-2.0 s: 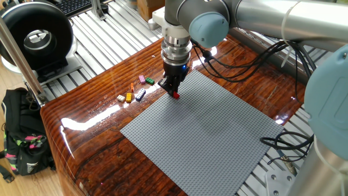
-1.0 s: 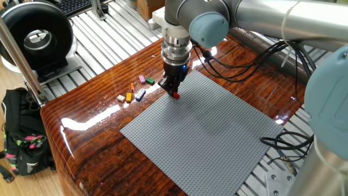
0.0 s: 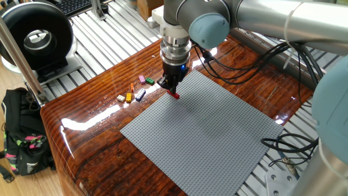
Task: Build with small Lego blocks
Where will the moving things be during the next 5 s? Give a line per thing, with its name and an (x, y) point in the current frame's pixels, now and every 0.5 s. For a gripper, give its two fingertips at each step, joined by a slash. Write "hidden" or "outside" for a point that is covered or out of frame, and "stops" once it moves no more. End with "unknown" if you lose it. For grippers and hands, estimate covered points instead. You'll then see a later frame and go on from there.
gripper: (171, 92)/(172, 92) (172, 93)/(173, 93) (173, 93)/(174, 93) (174, 94)/(174, 94) (175, 90)/(176, 90) (166, 83)/(166, 83) (154, 74)/(155, 74) (148, 75)/(150, 74) (143, 78)/(149, 73) (138, 75)/(144, 71) (137, 74)/(145, 69)

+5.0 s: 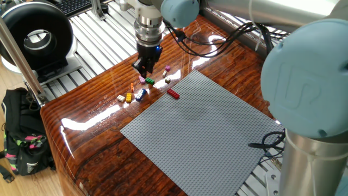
gripper: (142, 78)/(149, 73) (138, 75)/(144, 71) (137, 74)/(145, 69) (135, 76)/(143, 72) (135, 78)/(143, 75) (137, 80)/(144, 77) (138, 82)/(145, 79) stops

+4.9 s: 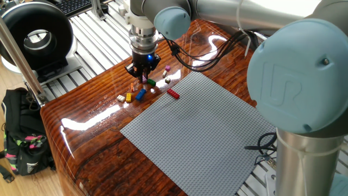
pink Lego brick: (144, 79) (145, 75) (147, 75) (152, 81) (167, 96) stops
gripper: (142, 80)/(144, 79) (143, 76)/(143, 76) (153, 83)/(154, 83) (165, 93)/(165, 92) (166, 97)/(166, 97) stops

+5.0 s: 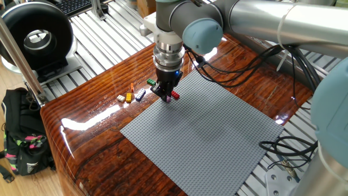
gripper: (166, 99)/(166, 98) (165, 99)/(166, 98) (166, 98)/(167, 98) (160, 102)/(171, 93) (159, 101)/(169, 93) (161, 97)/(165, 94) (162, 96)/(163, 95) stops

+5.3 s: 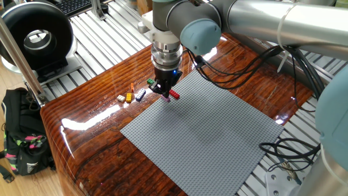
gripper: (165, 96)/(166, 96) (167, 97)/(167, 97) (167, 97)/(168, 97) (168, 98)/(169, 98) (168, 99)/(168, 98) (169, 98)/(169, 97) (167, 92)/(168, 92) (156, 81)/(156, 81) (150, 79)/(151, 78) (146, 79)/(147, 78) (137, 80)/(141, 78)

